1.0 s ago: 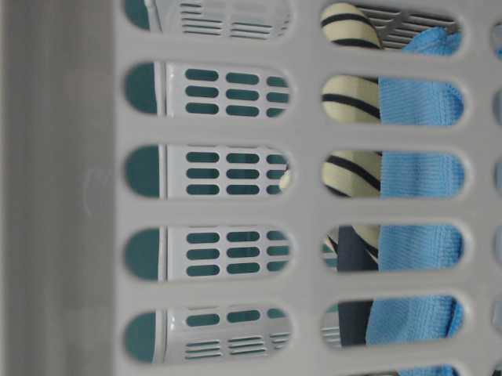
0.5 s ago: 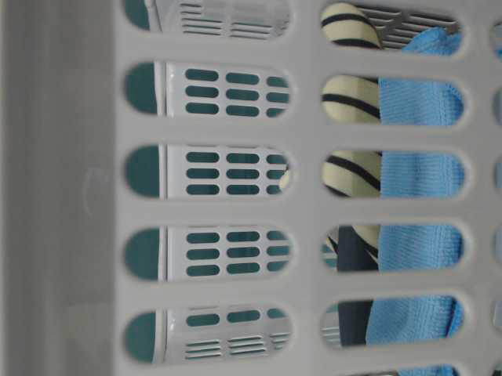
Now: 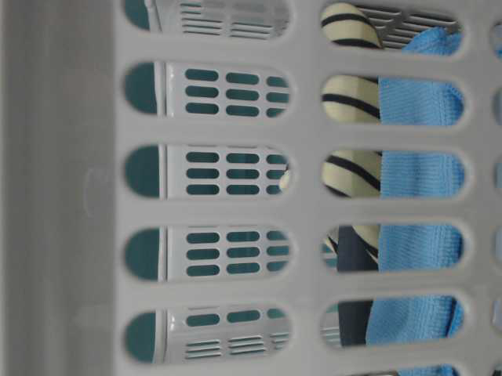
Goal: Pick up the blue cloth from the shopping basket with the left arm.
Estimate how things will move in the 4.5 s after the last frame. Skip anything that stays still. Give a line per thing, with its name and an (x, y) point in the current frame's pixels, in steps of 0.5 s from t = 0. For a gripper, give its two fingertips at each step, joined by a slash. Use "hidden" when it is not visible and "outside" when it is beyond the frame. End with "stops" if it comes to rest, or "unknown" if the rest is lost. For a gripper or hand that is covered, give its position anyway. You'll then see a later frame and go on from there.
black robot gripper: outside (264, 223)/(256, 208) (393, 228)/(387, 208) (468, 231)/(463, 208) outside outside outside outside outside outside

